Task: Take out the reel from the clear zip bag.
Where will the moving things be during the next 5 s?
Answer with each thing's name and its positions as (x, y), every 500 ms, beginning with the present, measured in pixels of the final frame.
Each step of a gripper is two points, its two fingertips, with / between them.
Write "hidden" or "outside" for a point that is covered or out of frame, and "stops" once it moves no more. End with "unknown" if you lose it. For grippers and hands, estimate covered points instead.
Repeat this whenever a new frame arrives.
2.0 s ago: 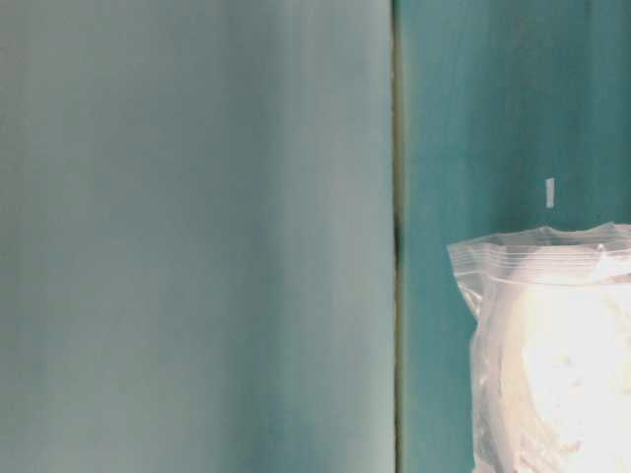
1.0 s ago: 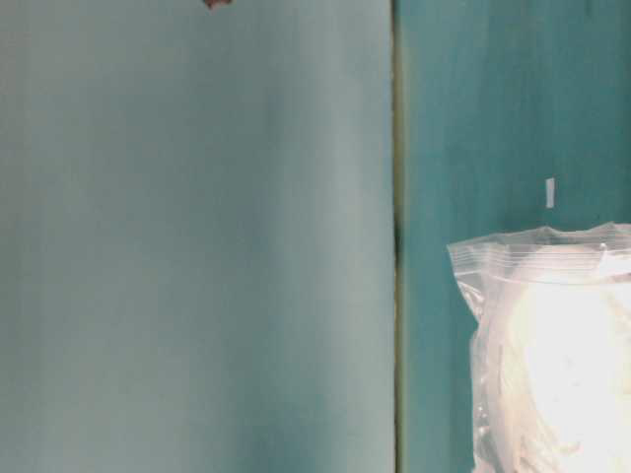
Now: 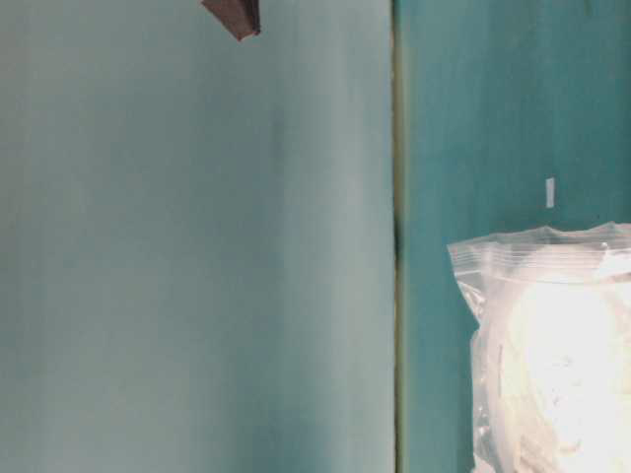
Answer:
black robot gripper: (243, 39)/(257, 33) (246, 38)/(261, 31) (249, 36)/(264, 29) (304, 20)/(326, 12) (389, 56)/(417, 34) (474, 154)/(500, 110) (518, 212)/(536, 168) (524, 244)/(542, 200) (535, 258)/(553, 213) (539, 272)/(559, 230) (542, 274)/(557, 242)

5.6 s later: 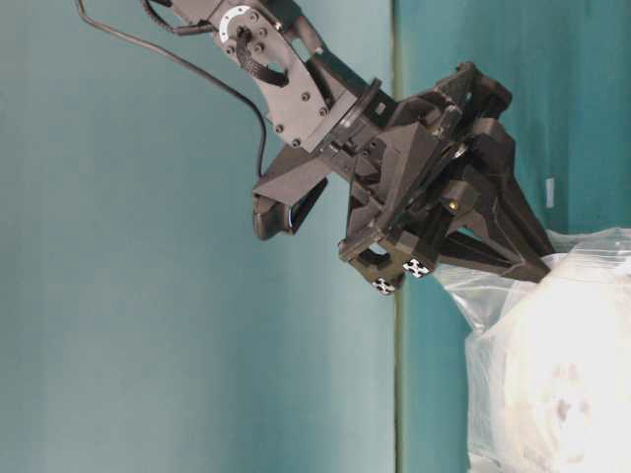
white component reel: (566, 406) (566, 369) (564, 314) (560, 277) (557, 209) (555, 133) (555, 95) (556, 66) (556, 38) stops
black robot gripper: (545, 276)/(555, 257) (547, 242)/(552, 221) (547, 179)/(551, 164) (549, 142)/(553, 125) (544, 97)/(548, 80) outside outside outside outside outside outside

